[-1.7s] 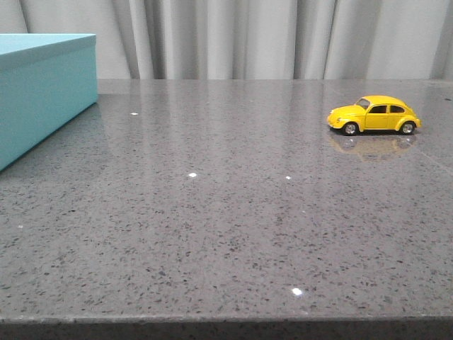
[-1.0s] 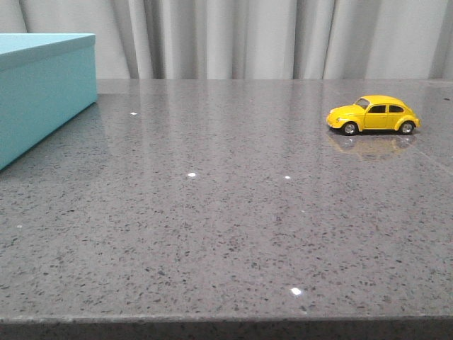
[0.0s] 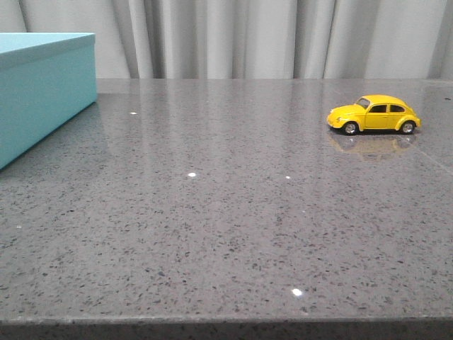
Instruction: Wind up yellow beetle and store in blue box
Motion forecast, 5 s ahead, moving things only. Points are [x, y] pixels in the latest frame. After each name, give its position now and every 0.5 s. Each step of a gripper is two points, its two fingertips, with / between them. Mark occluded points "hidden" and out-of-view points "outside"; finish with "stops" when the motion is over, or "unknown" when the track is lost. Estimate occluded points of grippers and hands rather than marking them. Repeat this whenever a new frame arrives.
yellow toy beetle car: [374, 115] [374, 115] [374, 115] [374, 115] [374, 115] [374, 115] [371, 115] [375, 115] [409, 114] [401, 115] [268, 116]
robot's right gripper: outside outside outside outside outside [364, 27]/[410, 34] [342, 91]/[385, 95] [340, 101]/[382, 104] [394, 102]/[439, 103] [406, 85]/[451, 89] outside

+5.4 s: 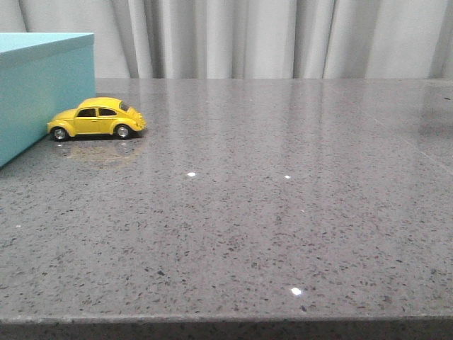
yellow toy beetle car: [97, 120] [104, 120] [106, 120] [106, 120] [106, 120] [106, 120] [107, 115] hidden hidden [4, 55] hidden
robot's left gripper: outside outside outside outside [106, 64]/[111, 85] [117, 103]/[121, 124] [119, 106]/[121, 117] [143, 2]/[149, 12] outside outside/[19, 11] outside

